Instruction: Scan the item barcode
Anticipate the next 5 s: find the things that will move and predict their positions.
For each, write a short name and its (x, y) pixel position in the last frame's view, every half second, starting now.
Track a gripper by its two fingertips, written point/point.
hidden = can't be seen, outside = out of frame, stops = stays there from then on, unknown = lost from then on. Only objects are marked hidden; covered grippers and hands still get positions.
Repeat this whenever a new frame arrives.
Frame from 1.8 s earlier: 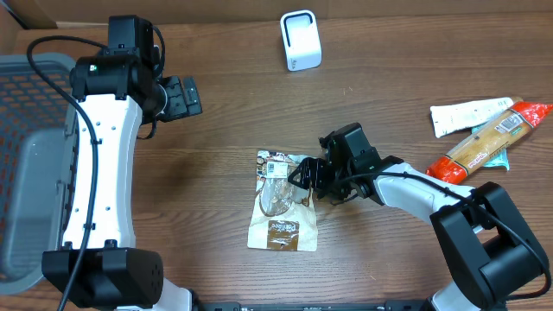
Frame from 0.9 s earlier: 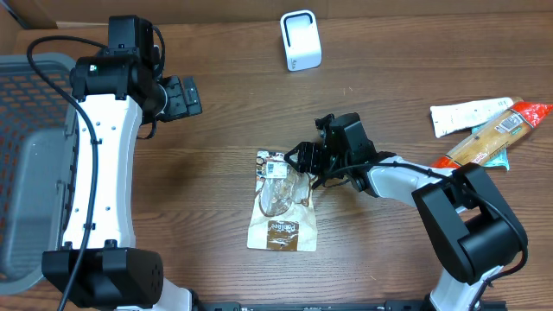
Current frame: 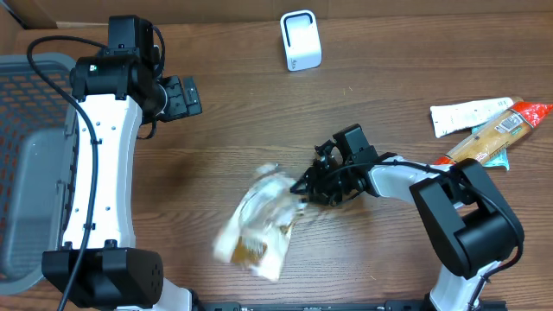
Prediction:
beige and brown snack pouch: (262, 223) (269, 224) (276, 205) (277, 202) (277, 202) (274, 203) (267, 204) (264, 205) (266, 203) (272, 202) (273, 186)
robot's right gripper: (294, 194)/(298, 197) (306, 192)/(306, 192) (307, 158)/(308, 158) (309, 158)/(328, 162) (300, 176)/(321, 182) (289, 177)/(308, 183) (282, 184)/(288, 186) (282, 184)/(287, 185) (294, 185)/(294, 185) (286, 172)/(286, 172) (289, 157)/(289, 157)

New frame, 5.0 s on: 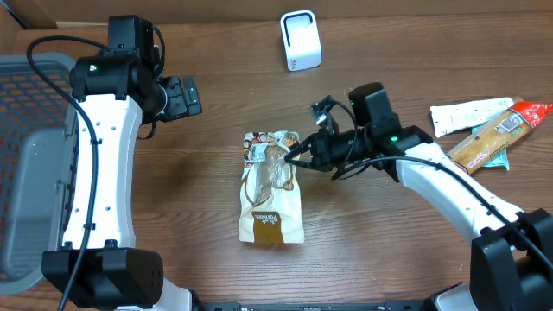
beige and brown snack pouch: (271, 188) (293, 157) (307, 132) (302, 131) (340, 158) (360, 145) hidden (354, 48) (346, 17) (342, 17) (338, 17)
robot's right gripper: (288, 159)/(288, 159) (319, 125)/(319, 125) (333, 106)/(333, 106) (330, 103)/(330, 103) (354, 130)/(354, 130) (358, 130)/(358, 130) (362, 74)/(362, 74) (340, 26)/(340, 26) (334, 6)/(334, 6) (332, 4)/(332, 4) (325, 10)/(325, 10)

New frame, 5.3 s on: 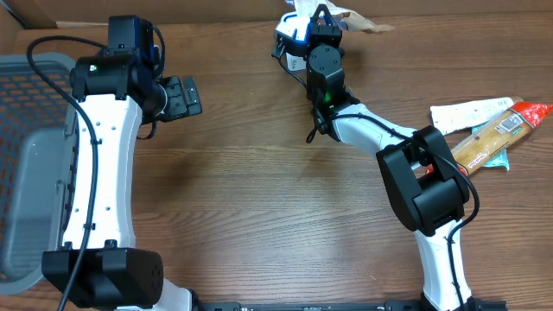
beige and brown snack pouch: (335, 16) (334, 19) (334, 22) (347, 24) (313, 82) (441, 114) (467, 137) (436, 138) (406, 135) stops
robot's right gripper: (324, 11)/(324, 11) (323, 14)/(323, 14) (322, 14)/(322, 14) (325, 13)/(325, 13) (346, 63)/(346, 63) (484, 101)/(484, 101) (505, 113)/(510, 118) (509, 92)/(539, 122) (522, 102)/outside (475, 168)/(526, 189) (484, 155)/(539, 174)

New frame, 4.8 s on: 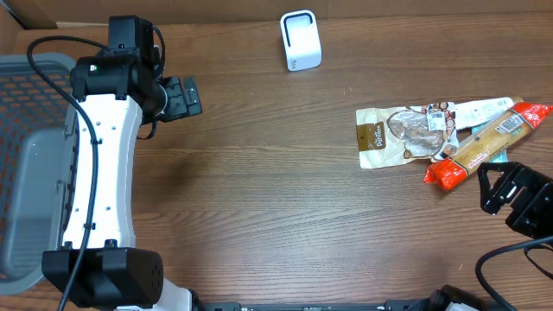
robot's left gripper: (148, 118)/(194, 105) (148, 118)/(194, 105) (149, 118)/(194, 105) (149, 118)/(194, 105) (149, 118)/(194, 105) (149, 118)/(194, 105) (128, 117)/(179, 102) (153, 117)/(207, 130) (158, 169)/(208, 173) (161, 182)/(207, 183) (161, 182)/(207, 183)
robot's right gripper: (479, 168)/(532, 190) (467, 141)/(529, 144) (428, 160)/(481, 155) (400, 182)/(445, 174) stops

